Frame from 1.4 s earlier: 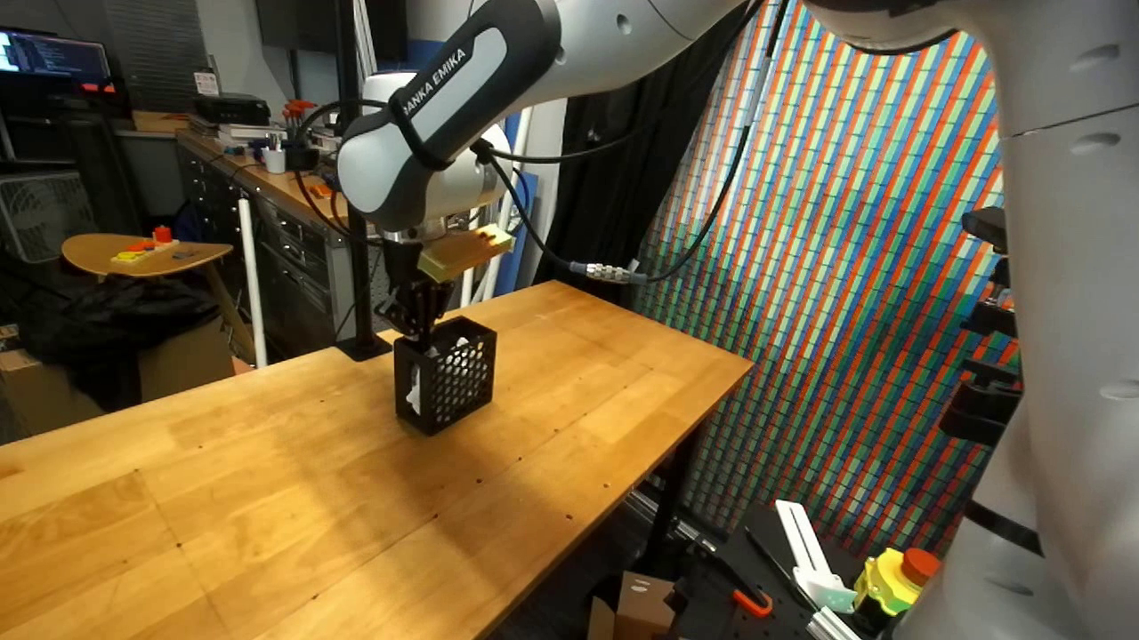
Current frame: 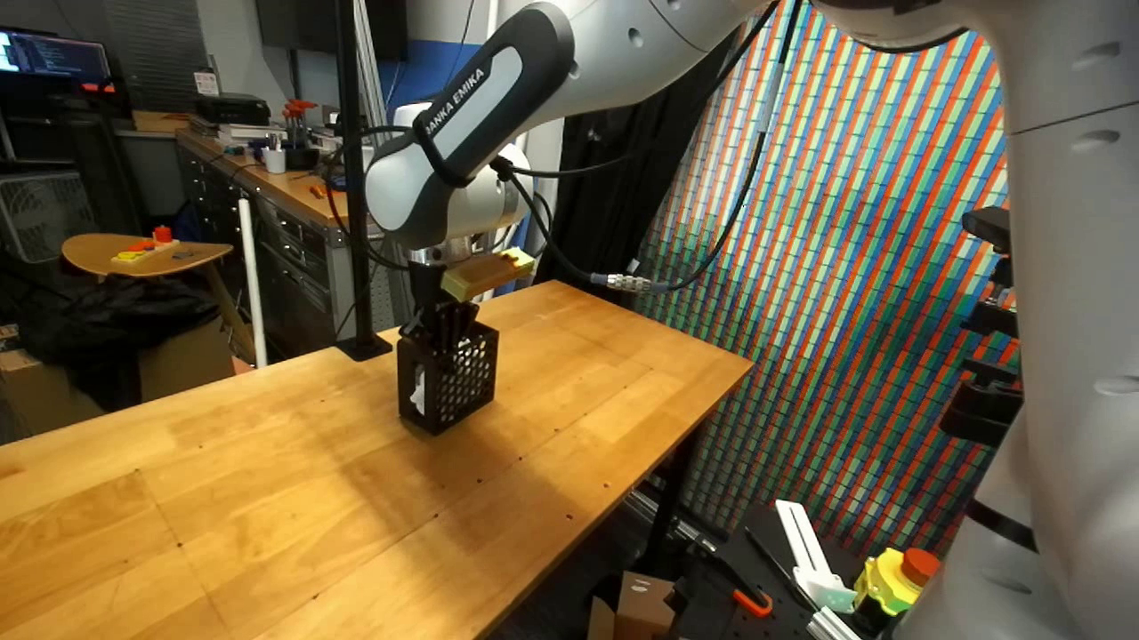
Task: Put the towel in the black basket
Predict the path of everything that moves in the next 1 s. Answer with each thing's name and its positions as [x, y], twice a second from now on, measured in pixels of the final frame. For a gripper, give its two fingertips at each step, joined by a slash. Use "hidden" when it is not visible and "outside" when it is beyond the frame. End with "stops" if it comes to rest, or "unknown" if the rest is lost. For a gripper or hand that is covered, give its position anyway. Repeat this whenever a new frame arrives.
gripper: [449, 370]/[445, 373] [461, 362]/[456, 364] [455, 335]/[446, 339]

